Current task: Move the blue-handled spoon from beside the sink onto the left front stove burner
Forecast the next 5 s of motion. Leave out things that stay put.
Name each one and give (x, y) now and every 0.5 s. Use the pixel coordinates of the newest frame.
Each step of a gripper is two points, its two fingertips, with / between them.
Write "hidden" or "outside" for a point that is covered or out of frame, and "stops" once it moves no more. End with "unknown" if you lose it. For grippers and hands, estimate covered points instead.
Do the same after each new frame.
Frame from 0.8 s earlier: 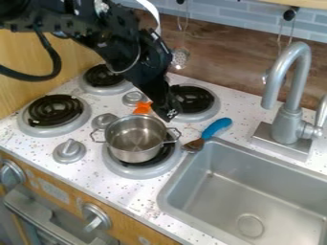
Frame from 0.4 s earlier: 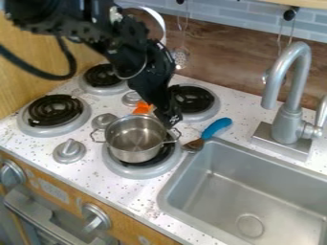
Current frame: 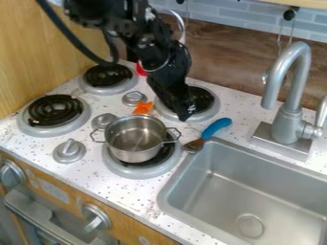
blue-handled spoon: (207, 135) (207, 135) (207, 135) (207, 135) (207, 135) (206, 134) (206, 134) (206, 118) (205, 103) (205, 88) (164, 76)
black robot gripper: (179, 118)/(184, 121) (192, 112)/(198, 116) (202, 117)/(216, 127) (207, 125)/(225, 138) (206, 128)/(222, 139) (206, 129)/(218, 138) (205, 131)/(214, 138) (205, 115)/(215, 121) (205, 100)/(216, 105) (205, 84)/(217, 89) (162, 73)/(175, 77)

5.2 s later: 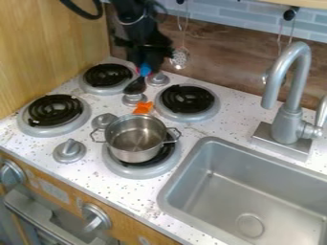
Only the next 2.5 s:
blue-handled spoon: (144, 72) (104, 77) (73, 83) (55, 97) (57, 104) (57, 104)
black robot gripper: (141, 69)/(154, 72) (100, 74)/(114, 77) (68, 79)/(82, 83) (50, 94)/(64, 97) (52, 102)/(67, 105) (48, 102)/(68, 106)

